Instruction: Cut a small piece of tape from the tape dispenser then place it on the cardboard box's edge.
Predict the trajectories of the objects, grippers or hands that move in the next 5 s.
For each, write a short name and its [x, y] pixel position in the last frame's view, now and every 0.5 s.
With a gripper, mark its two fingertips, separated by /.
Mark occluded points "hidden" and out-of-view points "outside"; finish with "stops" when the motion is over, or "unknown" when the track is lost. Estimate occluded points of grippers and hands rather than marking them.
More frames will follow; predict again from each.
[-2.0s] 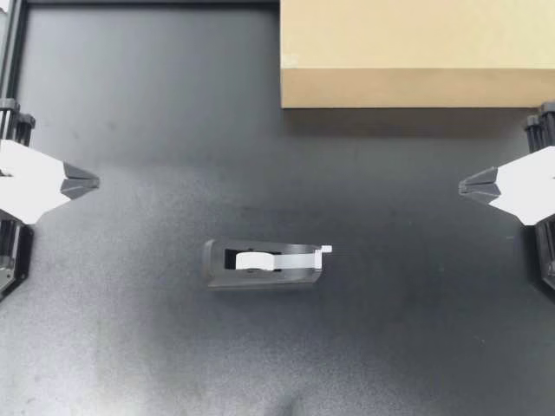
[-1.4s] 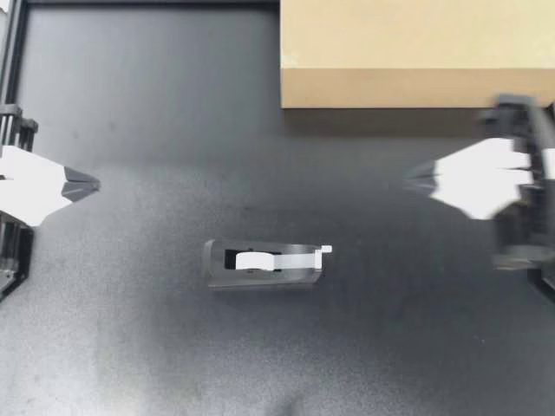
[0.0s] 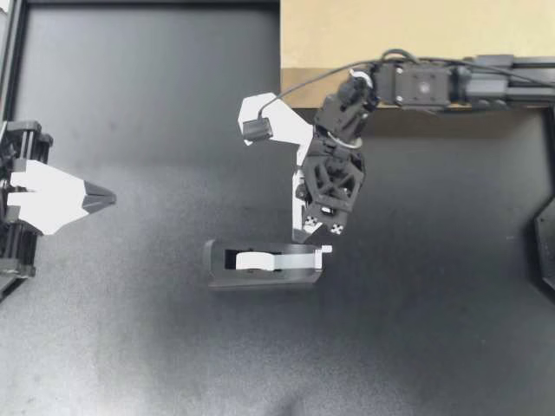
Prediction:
small piece of translucent tape: [300, 261] [300, 261] [300, 261] [303, 261] [318, 262] [339, 262] [340, 259] [342, 253] [329, 220] [302, 206] [283, 204]
robot's left gripper: [115, 193]/[115, 193] [117, 195]/[117, 195] [118, 196]/[118, 196] [118, 195]/[118, 195] [118, 195]/[118, 195] [118, 195]/[118, 195] [118, 197]/[118, 197] [132, 196]/[131, 202] [178, 180]/[177, 216] [236, 182]/[237, 217] [259, 181]/[261, 217]
robot's right gripper: [301, 235]/[301, 231] [300, 252]/[301, 232] [301, 268]/[302, 250] [300, 257]/[300, 256] [321, 258]/[321, 257] [339, 260]/[339, 259] [343, 256]/[343, 255] [347, 257]/[347, 256] [338, 212]/[338, 211] [312, 197]/[312, 196] [287, 197]/[287, 196]

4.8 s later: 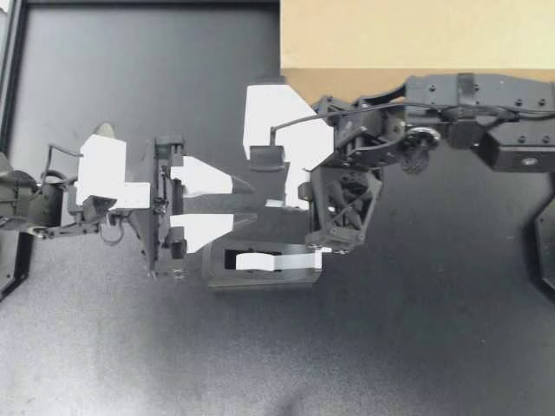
small piece of translucent tape: [284, 205] [280, 204] [276, 203] [274, 203] [274, 202] [272, 175] [269, 106] [273, 62] [283, 58] stops
robot's left gripper: [255, 182]/[256, 218] [264, 182]/[265, 217] [270, 183]/[272, 218] [272, 198]/[272, 200] [271, 199]/[271, 199] [270, 199]/[270, 200] [264, 106]/[264, 107] [270, 56]/[271, 56] [281, 51]/[281, 51] [279, 55]/[279, 55] [278, 55]/[278, 55]
robot's right gripper: [294, 198]/[294, 197] [283, 197]/[283, 196] [282, 196]/[282, 195] [283, 198]/[283, 197] [282, 207]/[283, 189] [283, 202]/[286, 163] [313, 147]/[320, 107] [320, 83]/[327, 64] [317, 62]/[318, 58] [302, 62]/[303, 59] [298, 57]/[299, 54]

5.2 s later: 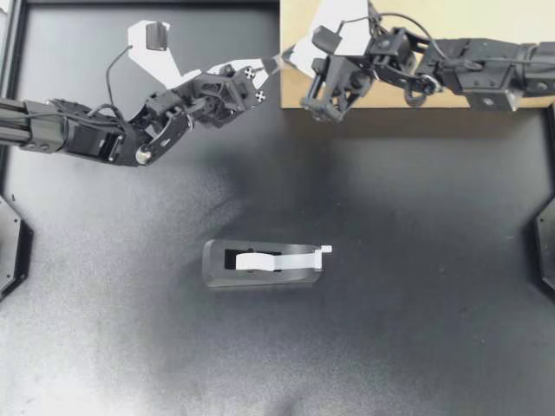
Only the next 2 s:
robot's left gripper: [277, 55]/[277, 55] [273, 57]/[278, 56] [255, 72]/[273, 72] [248, 113]/[264, 138] [246, 160]/[253, 198]
robot's right gripper: [294, 54]/[295, 52] [291, 51]/[292, 49] [286, 39]/[287, 37] [284, 76]/[285, 73] [303, 172]/[304, 168]

